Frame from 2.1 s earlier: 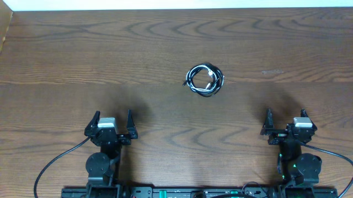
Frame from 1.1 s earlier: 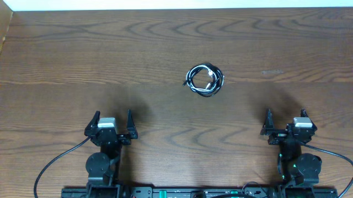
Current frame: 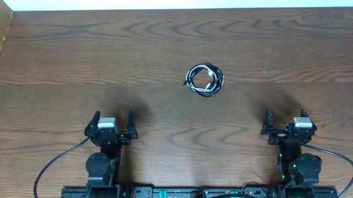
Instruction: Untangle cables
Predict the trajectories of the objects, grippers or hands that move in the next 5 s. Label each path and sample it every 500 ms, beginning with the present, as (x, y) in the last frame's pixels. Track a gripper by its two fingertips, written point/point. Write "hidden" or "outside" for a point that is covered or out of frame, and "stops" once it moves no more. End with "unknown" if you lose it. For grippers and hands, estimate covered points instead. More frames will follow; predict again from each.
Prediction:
robot's left gripper: (100, 112)/(129, 111) (100, 112)/(129, 111) (99, 112)/(129, 111) (101, 112)/(129, 110) (98, 111)/(129, 111) (110, 99)/(140, 101) (128, 84)/(156, 96) (127, 80)/(156, 93) (137, 87)/(151, 93) (146, 68)/(171, 78) (173, 64)/(194, 74)
robot's right gripper: (268, 110)/(300, 110) (268, 110)/(300, 110) (268, 110)/(300, 110) (269, 109)/(301, 110) (262, 109)/(295, 102) (274, 115)/(313, 105) (270, 82)/(306, 75) (259, 78)/(290, 74) (261, 81)/(292, 77) (265, 79)/(295, 74) (270, 64)/(298, 64)

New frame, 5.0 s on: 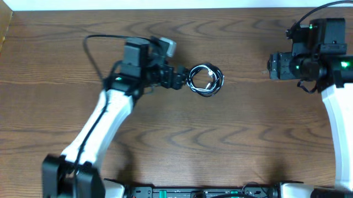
black cable: (205, 80) (205, 80) (205, 80) (205, 80) (206, 80) (208, 81) (200, 80) (205, 79) (218, 83) (224, 87) (221, 88)
white cable: (204, 79) (204, 79) (204, 79) (204, 79) (205, 79) (207, 80) (201, 77) (206, 74) (218, 78) (224, 82) (224, 82)
robot's left gripper: (170, 63)/(192, 73) (187, 75)/(207, 86) (188, 77)/(208, 89) (184, 77)/(205, 88) (185, 80)/(203, 90) (194, 83)/(195, 84) (194, 75)/(194, 75) (193, 71)/(194, 71) (209, 78)/(210, 79) (216, 80)/(217, 81) (218, 80)/(218, 81)
robot's right gripper: (269, 64)/(296, 64) (282, 64)/(311, 70) (280, 64)/(309, 69) (278, 64)/(307, 69) (278, 65)/(307, 70) (278, 64)/(307, 70) (277, 65)/(306, 70) (258, 73)/(284, 71) (246, 77)/(263, 69) (233, 79)/(243, 73) (231, 79)/(234, 78)

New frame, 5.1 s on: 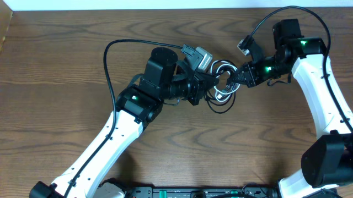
black cable: (221, 88) (217, 87) (215, 82) (219, 80) (213, 83) (213, 84) (220, 85) (219, 92) (218, 98) (217, 103) (216, 104)
white cable: (224, 82) (222, 84) (221, 78) (222, 75) (217, 78) (217, 77) (223, 77) (221, 86) (219, 96) (216, 102) (212, 103)
robot's left gripper: (218, 80)/(219, 80) (195, 77)/(196, 77) (157, 70)/(158, 70) (116, 66)/(117, 65) (113, 71)/(114, 71) (127, 73)/(128, 73) (150, 80)/(151, 80) (152, 86)/(153, 86) (151, 88)/(152, 88) (150, 90)/(151, 91) (149, 93)/(150, 93)
robot's right gripper: (232, 79)/(232, 79) (243, 80)/(243, 80) (261, 78)/(261, 78) (298, 82)/(298, 82) (294, 82)/(295, 82) (278, 77)/(278, 77) (290, 62)/(290, 62) (262, 82)/(274, 79) (246, 91)/(267, 82) (223, 97)/(238, 87) (206, 100)/(218, 89)

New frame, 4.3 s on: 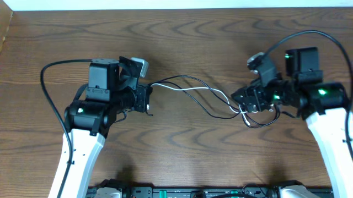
black cable: (217, 102) (216, 103) (215, 104) (211, 102) (210, 92) (227, 90) (230, 90) stops
white cable: (218, 101) (214, 103) (210, 104) (211, 105) (209, 105) (212, 105) (212, 105) (213, 105) stops
robot's left gripper: (150, 89)/(151, 89) (149, 92)/(150, 93) (149, 94)/(150, 94) (144, 93)/(154, 96) (147, 96)/(158, 100) (158, 100)/(168, 103) (181, 100)/(190, 104) (198, 108)/(209, 115) (199, 112)/(211, 118) (204, 105)/(218, 106) (199, 110)/(213, 110)
robot's right gripper: (232, 96)/(249, 85) (209, 99)/(222, 88) (208, 97)/(213, 93) (209, 88)/(209, 88) (229, 70)/(229, 70) (242, 66)/(242, 66) (245, 66)/(245, 66) (259, 67)/(259, 67) (260, 69)/(260, 69) stops

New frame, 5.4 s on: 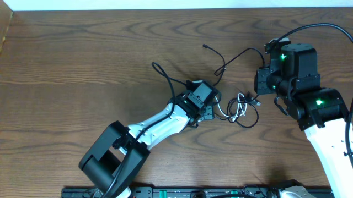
black cable: (232, 90) (233, 93) (234, 95) (232, 95) (210, 98) (194, 102) (187, 107) (186, 111) (189, 111) (190, 109) (196, 103)
white cable: (216, 106) (217, 109) (217, 111) (215, 111) (196, 104) (183, 102) (175, 102) (173, 102) (173, 102) (177, 98) (194, 88)
robot's left gripper: (196, 111)/(210, 110) (199, 111)/(208, 110) (206, 111)/(207, 111) (199, 103)/(200, 103) (176, 89)/(177, 89) (164, 82)/(165, 82) (162, 80)/(163, 80) (164, 79)/(165, 79) (164, 80)/(165, 80) (161, 79)/(162, 79) (152, 81)/(154, 81)
robot's right gripper: (261, 70)/(261, 70) (261, 71)/(261, 71) (261, 72)/(261, 72) (265, 74)/(265, 74) (261, 74)/(271, 74) (226, 83)/(252, 80) (196, 92)/(219, 85) (175, 107)/(196, 97) (167, 114)/(186, 105) (182, 110)/(182, 110) (213, 85)/(213, 85)

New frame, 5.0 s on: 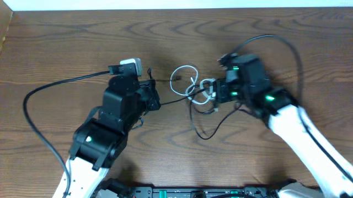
black cable: (196, 103) (201, 113) (197, 115) (197, 118) (196, 118) (196, 118) (194, 121) (196, 120) (206, 105) (212, 107) (212, 107)
white cable: (194, 88) (183, 97) (179, 97) (178, 97) (177, 98) (176, 98) (173, 101) (174, 99) (188, 81) (202, 82) (203, 82)
robot's left gripper: (152, 81)/(154, 81) (148, 84)/(149, 84) (152, 83)/(153, 83) (180, 76)/(181, 76) (160, 84)/(172, 86) (152, 89)/(166, 90) (151, 91)/(166, 91) (147, 95)/(162, 95) (157, 94)/(176, 96) (186, 83)/(201, 89) (191, 86)/(204, 92)
robot's right gripper: (213, 85)/(213, 85) (278, 77)/(278, 77) (269, 83)/(282, 84) (225, 93)/(236, 88) (194, 109)/(205, 102) (182, 115)/(197, 104) (186, 110)/(193, 105) (189, 111)/(189, 111) (204, 79)/(204, 79) (217, 81)/(217, 81) (217, 80)/(217, 80)

